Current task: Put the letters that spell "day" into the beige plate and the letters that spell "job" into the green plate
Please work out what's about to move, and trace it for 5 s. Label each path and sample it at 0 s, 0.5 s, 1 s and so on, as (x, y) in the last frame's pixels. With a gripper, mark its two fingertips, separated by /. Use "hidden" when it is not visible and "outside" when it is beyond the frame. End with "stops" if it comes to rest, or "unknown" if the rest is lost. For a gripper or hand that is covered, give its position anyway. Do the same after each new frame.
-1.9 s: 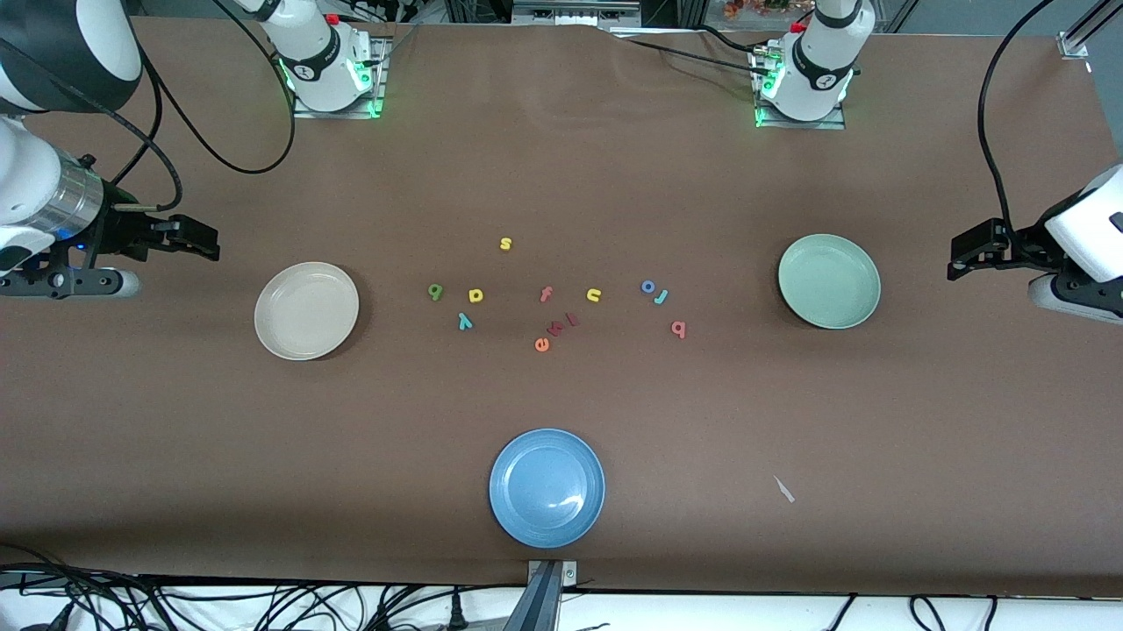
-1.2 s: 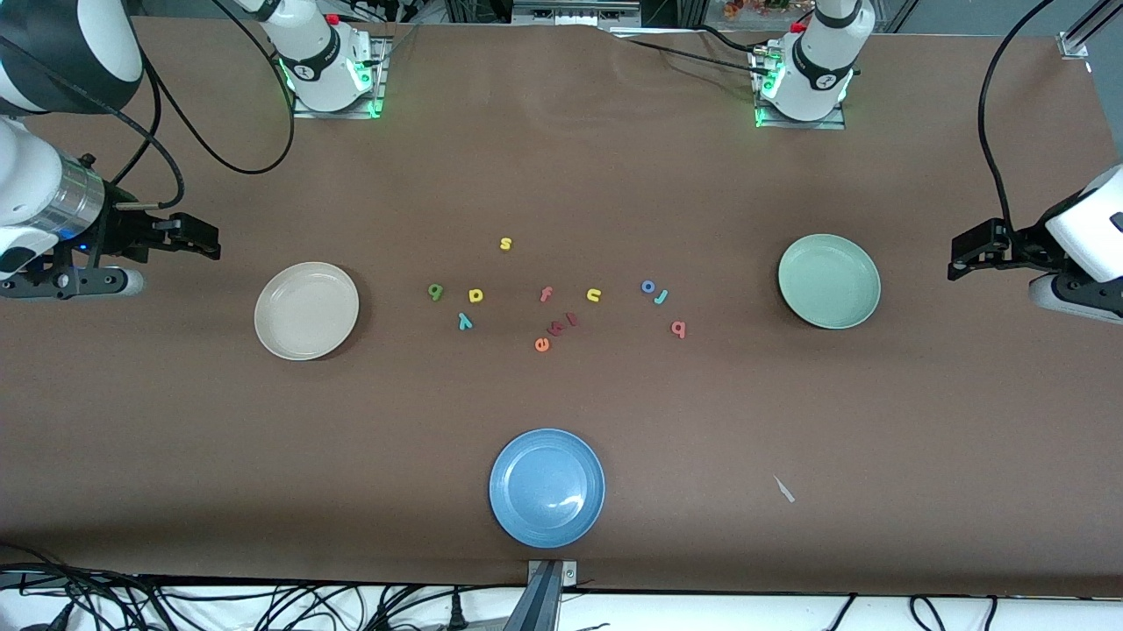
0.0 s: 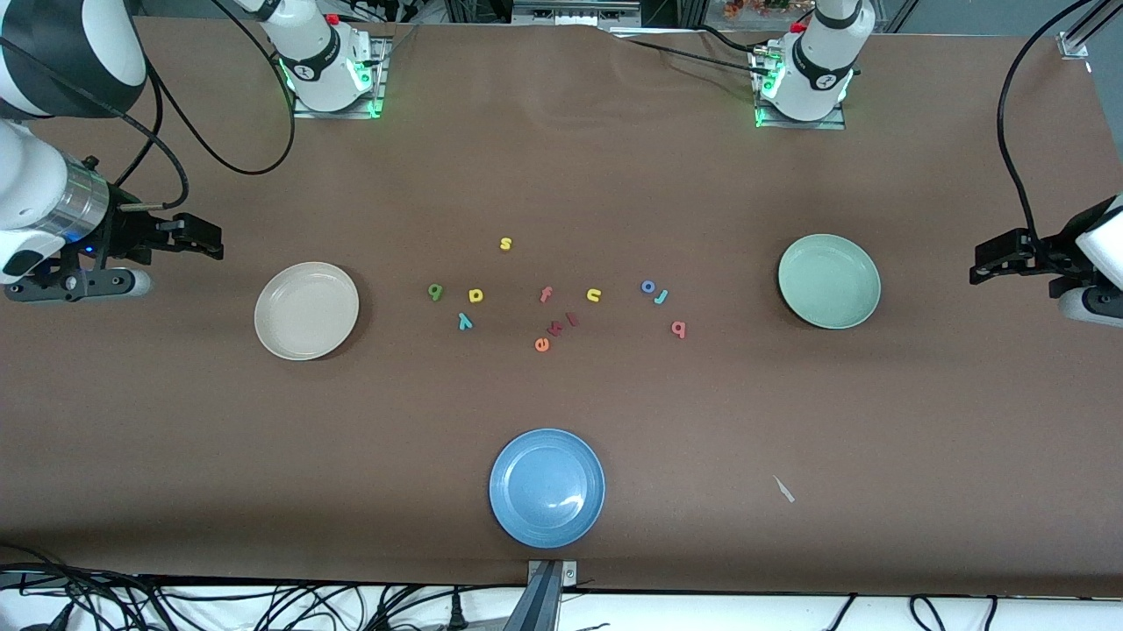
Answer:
robot's left gripper: (975, 276)/(1049, 289) (973, 277)/(1046, 290) (972, 278)/(1045, 291) (967, 278)/(1039, 291) (965, 278)/(1037, 290) (965, 278)/(1036, 290) (964, 278)/(1035, 290) (962, 277)/(1033, 290) (910, 278)/(978, 287) (746, 324)/(802, 318) (699, 351)/(747, 343)
robot's right gripper: (153, 258)/(218, 253) (153, 258)/(218, 253) (154, 258)/(219, 253) (156, 259)/(221, 254) (156, 260)/(221, 255) (166, 261)/(229, 255) (175, 262)/(238, 255) (239, 285)/(301, 278) (344, 326)/(400, 322) (372, 320)/(422, 323) (396, 294)/(439, 305)

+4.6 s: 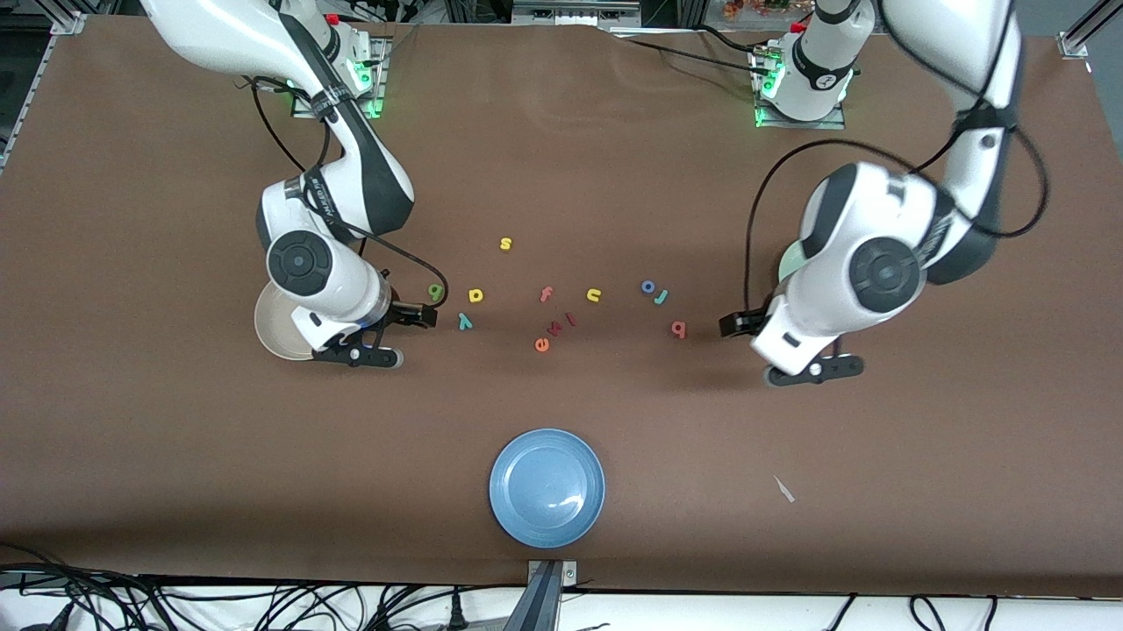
green letter: (435, 291) hidden hidden hidden hidden hidden hidden (339, 307) stops
robot's left gripper: (735, 329)/(789, 322) (696, 352)/(743, 344) (686, 352)/(730, 343) (682, 339)/(721, 331) (671, 332)/(711, 325) (671, 325)/(710, 318) (669, 329)/(708, 321) (660, 332)/(691, 325) (665, 330)/(685, 326) (674, 327)/(686, 324) (773, 296)/(786, 295)
robot's right gripper: (373, 317)/(423, 322) (401, 291)/(443, 302) (413, 286)/(452, 297) (419, 286)/(448, 295) (428, 289)/(440, 292) (406, 288)/(418, 290) (303, 301)/(317, 301) (307, 299)/(352, 302) (409, 316)/(454, 320) (442, 327)/(483, 330) (449, 326)/(477, 329)

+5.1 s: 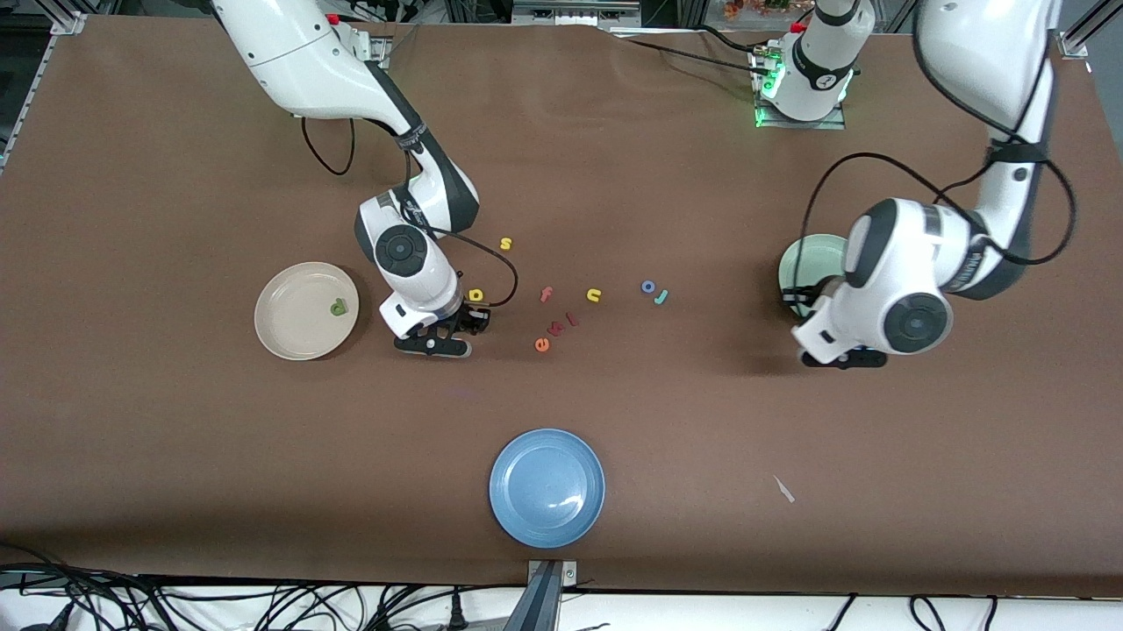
robot's left gripper: (795, 292)/(809, 292) (878, 279)/(891, 280) (861, 281)/(879, 284) (823, 280)/(872, 284) (702, 298)/(749, 291) (652, 306)/(688, 298) (649, 306)/(682, 296) (649, 305)/(677, 293) (651, 304)/(673, 294) (656, 301)/(663, 299) (657, 301)/(663, 299)
robot's right gripper: (452, 327)/(474, 329) (456, 326)/(468, 327) (372, 323)/(386, 322) (298, 320)/(313, 318) (285, 319)/(331, 314) (402, 303)/(448, 303) (445, 297)/(488, 297) (450, 294)/(489, 293) (460, 291)/(490, 290) (464, 292)/(484, 292) (467, 294)/(480, 293)

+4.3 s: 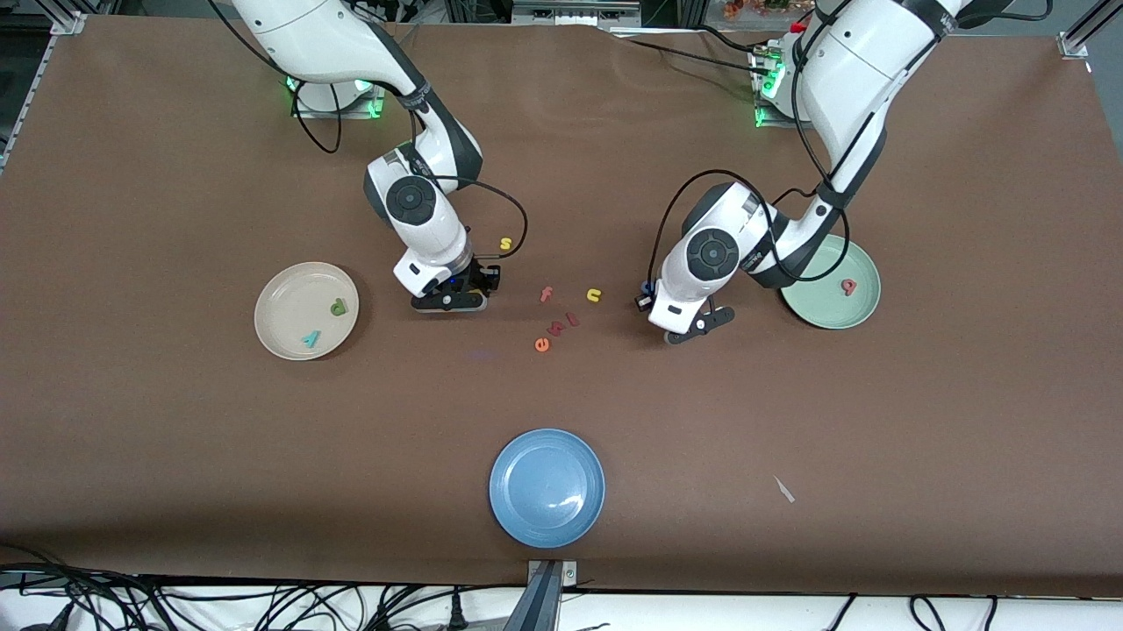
robot's left gripper: (655, 302)/(664, 298) (657, 301)/(663, 299) (657, 301)/(663, 298) (704, 287)/(711, 285) (796, 278)/(804, 277) (840, 286)/(847, 286) (824, 284)/(856, 286) (736, 275)/(785, 272) (638, 286)/(682, 275) (632, 300)/(670, 288) (627, 292)/(658, 283)
robot's right gripper: (462, 292)/(487, 291) (469, 292)/(481, 292) (408, 304)/(422, 302) (282, 298)/(300, 294) (235, 297)/(285, 288) (163, 255)/(227, 248) (138, 231)/(206, 223) (130, 229)/(197, 223) (146, 236)/(212, 228) (141, 238)/(206, 232) (133, 237)/(198, 232)

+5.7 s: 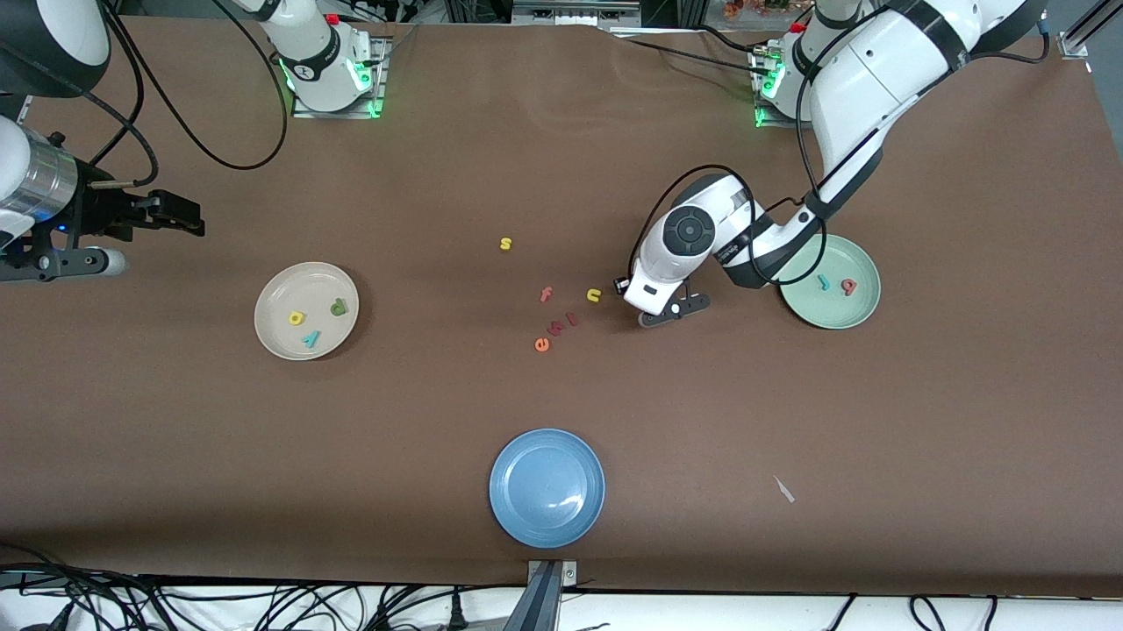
robot's left gripper: (635, 289)/(646, 286) (673, 305)/(684, 301) (792, 286)/(806, 284) (847, 266)/(859, 267) (834, 270)/(853, 271) (838, 274)/(887, 277) (890, 279)/(952, 279) (874, 306)/(943, 302) (885, 307)/(951, 302) (914, 321)/(979, 315) (913, 307)/(976, 305)

